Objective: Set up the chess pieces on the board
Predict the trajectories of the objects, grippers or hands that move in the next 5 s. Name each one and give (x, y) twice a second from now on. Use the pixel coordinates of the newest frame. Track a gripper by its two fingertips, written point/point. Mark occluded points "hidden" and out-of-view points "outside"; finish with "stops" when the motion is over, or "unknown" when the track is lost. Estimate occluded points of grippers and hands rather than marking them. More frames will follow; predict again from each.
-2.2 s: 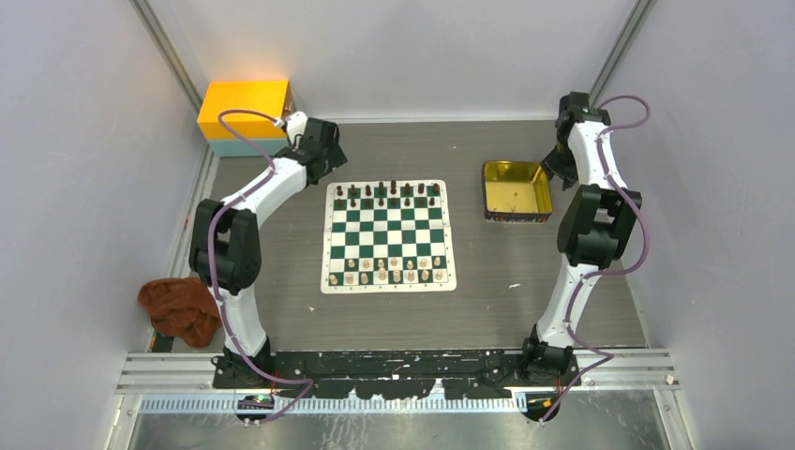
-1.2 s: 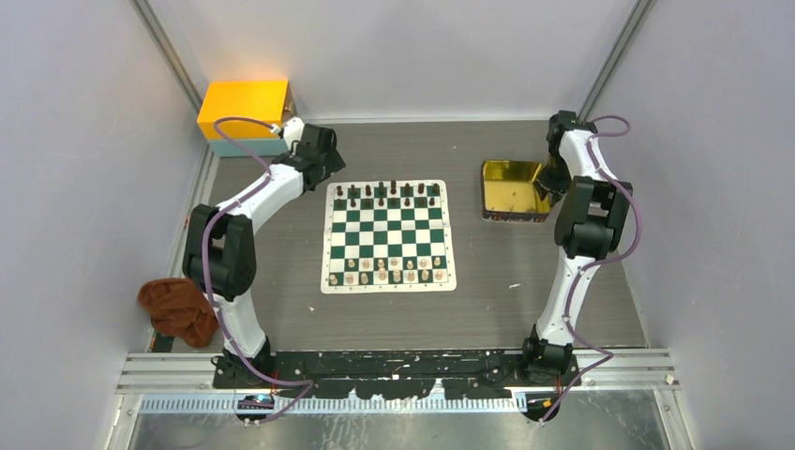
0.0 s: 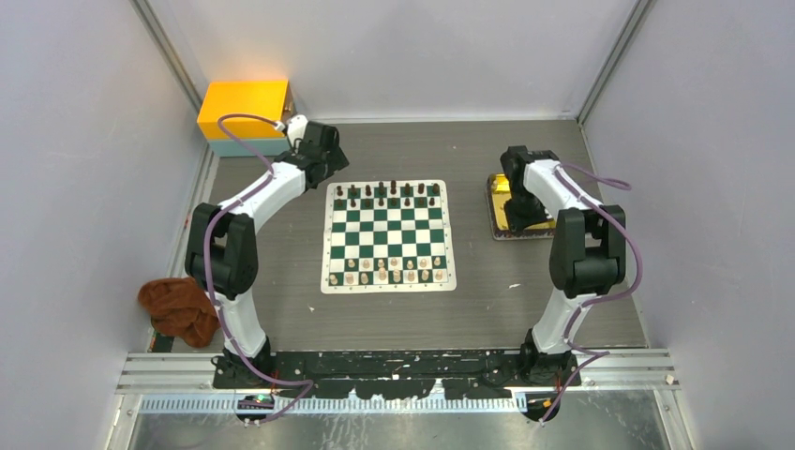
right gripper: (508, 221)/(515, 232) (509, 231)/(514, 240) (504, 203)/(519, 223) (504, 195)/(521, 212) (502, 189)/(522, 203) (499, 186)/(517, 199) (500, 184)/(516, 196) stops

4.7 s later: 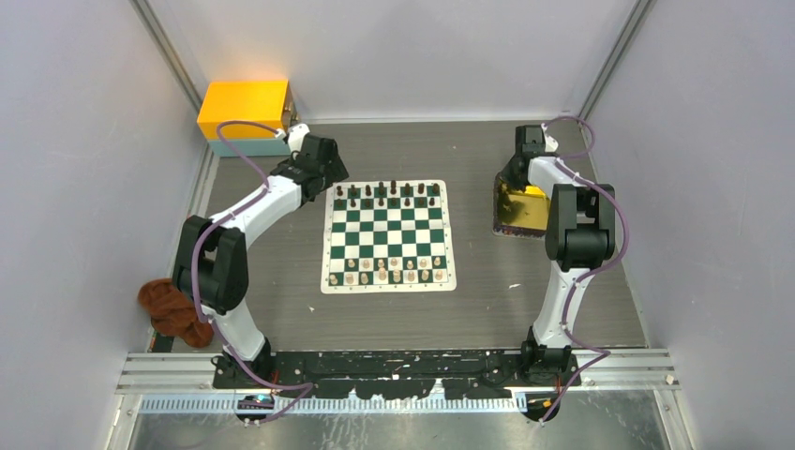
left gripper: (348, 175)/(330, 188) (348, 175)/(330, 188) (338, 175)/(316, 189) (298, 170)/(275, 184) (257, 164)/(233, 180) (236, 165)/(211, 181) (233, 170)/(209, 186) stops
right gripper: (503, 181)/(512, 191) (504, 184)/(513, 193) (492, 177)/(506, 185) (430, 202)/(441, 207) (366, 229)/(376, 230) (331, 255)/(340, 254) (331, 261)/(340, 259) stops

